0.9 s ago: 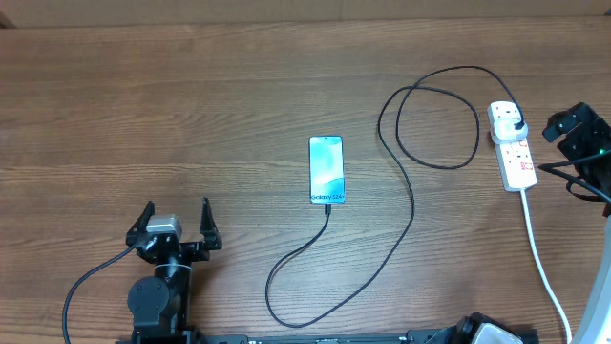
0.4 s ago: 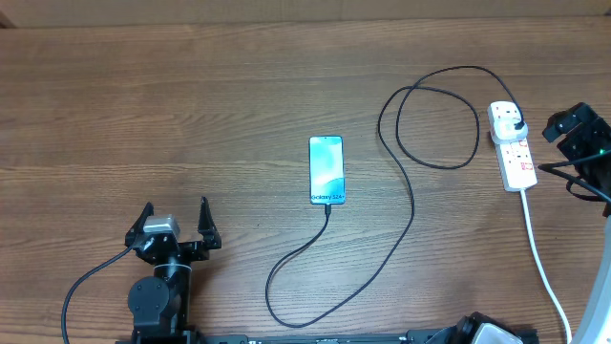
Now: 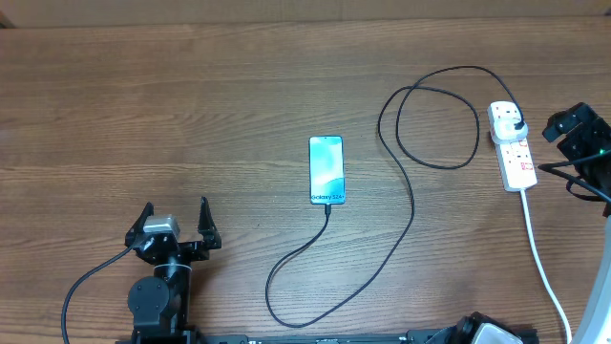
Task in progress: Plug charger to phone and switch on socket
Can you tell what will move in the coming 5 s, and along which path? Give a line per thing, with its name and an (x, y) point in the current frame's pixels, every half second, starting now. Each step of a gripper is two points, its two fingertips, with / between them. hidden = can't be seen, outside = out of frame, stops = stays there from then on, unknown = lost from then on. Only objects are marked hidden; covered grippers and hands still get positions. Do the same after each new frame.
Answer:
robot's right gripper: (555, 120)/(594, 160) (555, 120)/(594, 160) (555, 120)/(594, 160) (573, 119)/outside (553, 77)/(599, 111) (506, 95)/(554, 111) (483, 154)/(529, 163) (470, 178)/(514, 187) (451, 190)/(501, 192) stops

